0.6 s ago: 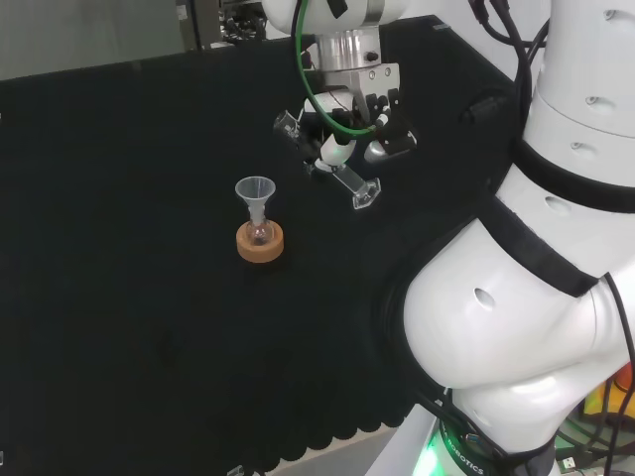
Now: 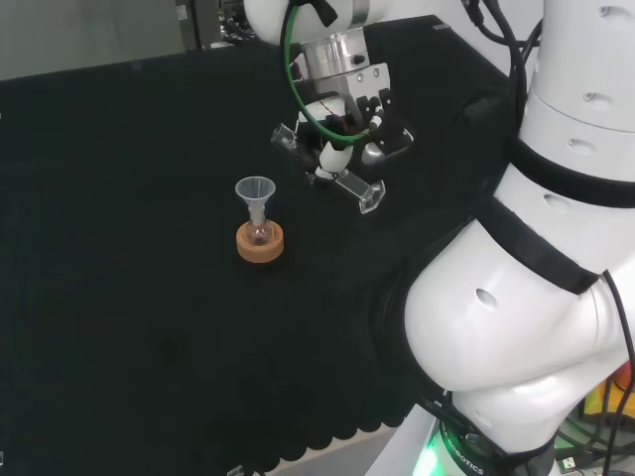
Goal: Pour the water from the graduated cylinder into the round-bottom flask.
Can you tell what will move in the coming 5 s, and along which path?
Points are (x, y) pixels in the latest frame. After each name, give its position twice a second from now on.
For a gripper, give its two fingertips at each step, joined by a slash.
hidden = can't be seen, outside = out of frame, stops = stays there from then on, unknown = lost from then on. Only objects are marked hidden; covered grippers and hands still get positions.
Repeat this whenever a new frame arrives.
clear graduated cylinder: (327, 167) (321, 173) (314, 180) (312, 182) (316, 179) (324, 179) (333, 178) (330, 178) (326, 179) stops
robot gripper: (315, 179)/(329, 159) (310, 187)/(323, 166) (305, 195)/(317, 173) (304, 198)/(315, 176) (308, 196)/(318, 173) (317, 196)/(326, 173) (326, 195)/(336, 172) (323, 196)/(333, 172) (320, 197)/(329, 173) stops

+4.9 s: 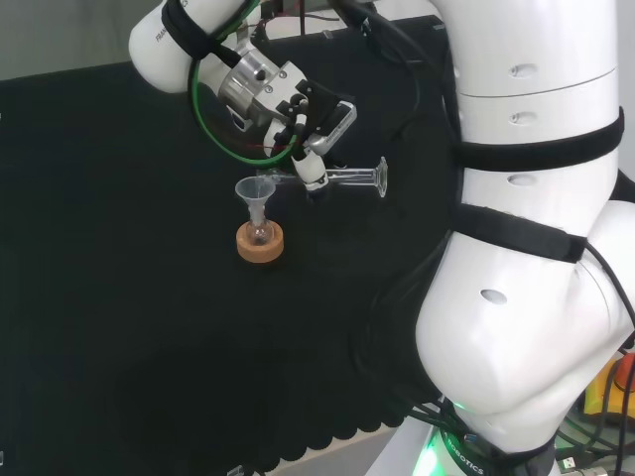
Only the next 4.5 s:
clear graduated cylinder: (321, 178) (325, 175) (329, 173) (333, 171) (333, 170) (326, 170) (320, 170) (314, 170) (309, 170) (309, 164)
robot gripper: (316, 195)/(325, 171) (320, 194)/(329, 169) (324, 192)/(333, 167) (328, 190)/(337, 165) (327, 189)/(336, 164) (322, 189)/(330, 164) (315, 188)/(324, 164) (309, 188)/(318, 164) (303, 187)/(312, 164) (300, 179)/(312, 157)

